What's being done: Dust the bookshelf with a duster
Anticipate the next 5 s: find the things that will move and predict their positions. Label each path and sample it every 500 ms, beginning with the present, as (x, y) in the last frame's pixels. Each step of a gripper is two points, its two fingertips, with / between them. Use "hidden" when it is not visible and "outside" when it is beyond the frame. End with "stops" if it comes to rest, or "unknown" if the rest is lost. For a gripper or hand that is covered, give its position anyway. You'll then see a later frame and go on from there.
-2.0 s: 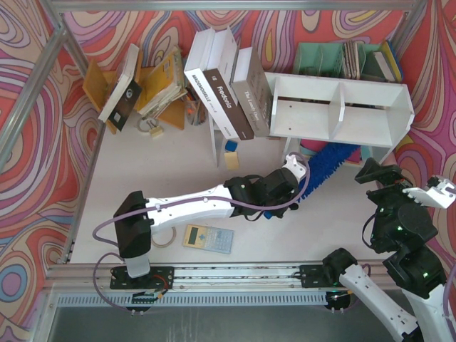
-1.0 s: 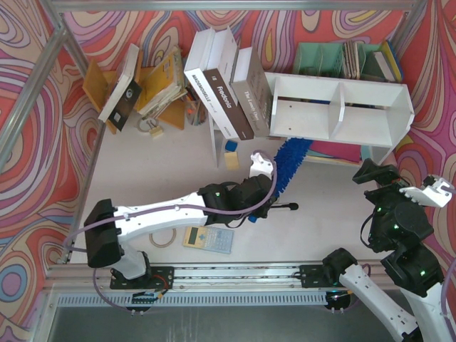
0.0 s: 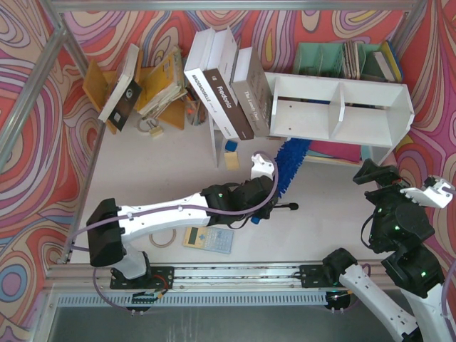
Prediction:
blue fluffy duster: (289, 160) (294, 161) (298, 165) (312, 170) (316, 171) (323, 174) (326, 176) (310, 170) (294, 163) (287, 163) (284, 165)
robot's left gripper: (266, 204)/(272, 207) (266, 209)/(273, 212) (266, 208)/(273, 211) (270, 217)/(276, 221) (270, 212)/(276, 216) (277, 218)/(283, 222) (279, 217)/(284, 221) (262, 213)/(267, 217) (258, 209)/(264, 212) (255, 211)/(261, 213) (252, 211)/(258, 214)

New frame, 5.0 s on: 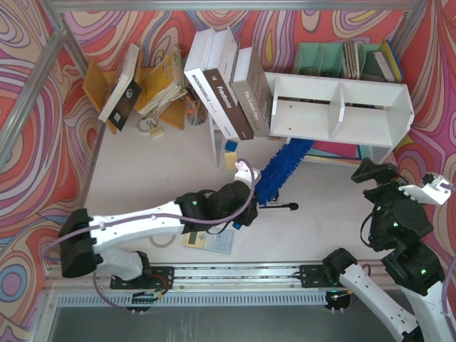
blue fluffy duster: (284, 165) (296, 175) (308, 199) (349, 181) (347, 167) (345, 167) (342, 180) (335, 185) (348, 165) (331, 187) (326, 187)
robot's left gripper: (251, 211)/(258, 214) (246, 219)/(251, 223) (248, 228)/(252, 235) (281, 208)/(284, 215) (284, 187)/(287, 193) (286, 190)/(289, 196) (286, 198)/(289, 203) (282, 202)/(285, 208) (284, 192)/(287, 198) (279, 207)/(281, 212) (275, 206)/(279, 211)
robot's right gripper: (367, 159)/(391, 177) (363, 155)/(389, 172) (375, 142)/(401, 159) (375, 141)/(401, 158) (364, 143)/(391, 159) (360, 143)/(386, 159) (360, 143)/(387, 159) (361, 144)/(388, 159) (361, 143)/(387, 159) (357, 145)/(385, 160) (353, 152)/(382, 166)

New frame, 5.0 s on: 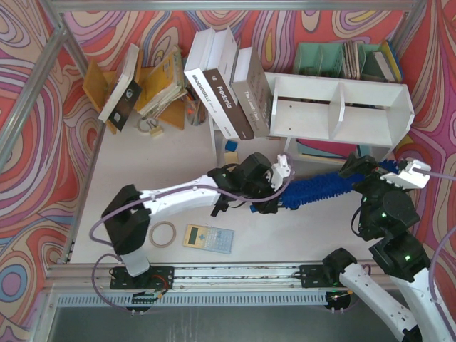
blue fluffy duster: (326, 187) (318, 180) (306, 202) (294, 194) (280, 185) (271, 186) (266, 190) (262, 190) (257, 191) stops
robot's left gripper: (275, 206)/(278, 211) (261, 208)/(265, 214) (250, 230)/(253, 236) (248, 226)/(253, 231) (247, 221)/(253, 225) (234, 223)/(240, 227) (230, 230)/(236, 233) (222, 226)/(228, 229) stops

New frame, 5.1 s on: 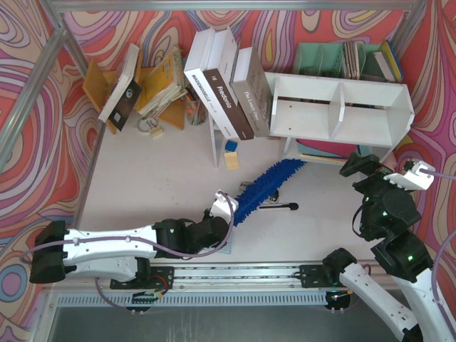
blue fluffy duster: (259, 193) (261, 194) (284, 194) (295, 195) (285, 193) (281, 191) (297, 193) (314, 194) (309, 190) (313, 191) (317, 194)
robot's left gripper: (221, 227)/(227, 231) (223, 227)/(229, 232) (244, 225)/(249, 230) (249, 222)/(254, 228) (227, 220)/(233, 225) (252, 216)/(257, 221) (278, 215)/(282, 221) (275, 218)/(280, 223) (278, 209)/(283, 214) (278, 215)/(283, 221) (277, 217)/(281, 222)
robot's right gripper: (355, 152)/(382, 167) (355, 152)/(382, 167) (355, 152)/(382, 167) (354, 152)/(381, 167) (354, 152)/(381, 167) (352, 154)/(379, 168) (352, 154)/(379, 169) (353, 154)/(379, 169) (353, 154)/(379, 169) (350, 157)/(379, 170) (343, 161)/(373, 169)

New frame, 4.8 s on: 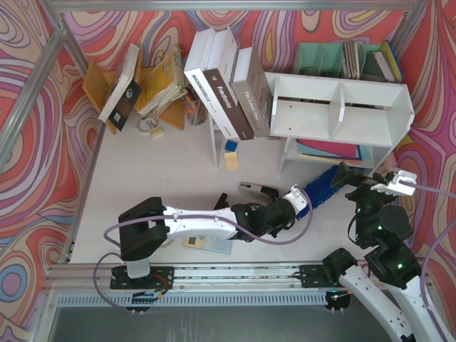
blue fluffy duster: (317, 193) (316, 194) (315, 192) (313, 194) (312, 197) (306, 199) (282, 194) (262, 193) (258, 199) (244, 208) (230, 199)
robot's left gripper: (278, 218)/(283, 223) (278, 218)/(282, 224) (277, 217)/(281, 223) (278, 216)/(282, 222) (272, 224)/(276, 230) (269, 218)/(273, 224) (243, 218)/(247, 224) (219, 217)/(224, 222) (220, 223)/(225, 228) (202, 232)/(208, 239) (190, 226)/(196, 232)

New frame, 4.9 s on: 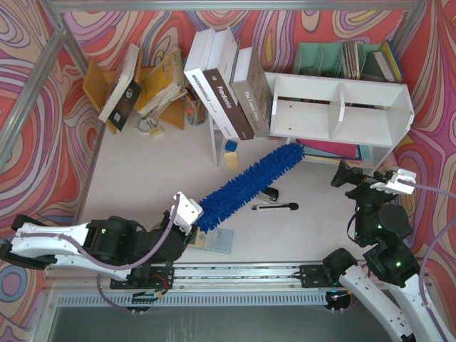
blue fluffy duster: (229, 199) (234, 199) (238, 204) (226, 203) (205, 191) (205, 179) (210, 173) (233, 170) (254, 168) (256, 171) (249, 175)
robot's left gripper: (191, 227)/(196, 233) (193, 230)/(198, 236) (195, 240)/(201, 245) (188, 230)/(193, 235) (171, 222)/(177, 227) (186, 214)/(193, 218) (191, 209)/(198, 211) (212, 207)/(219, 209) (232, 209)/(239, 213) (229, 217)/(236, 220) (223, 223)/(229, 227)

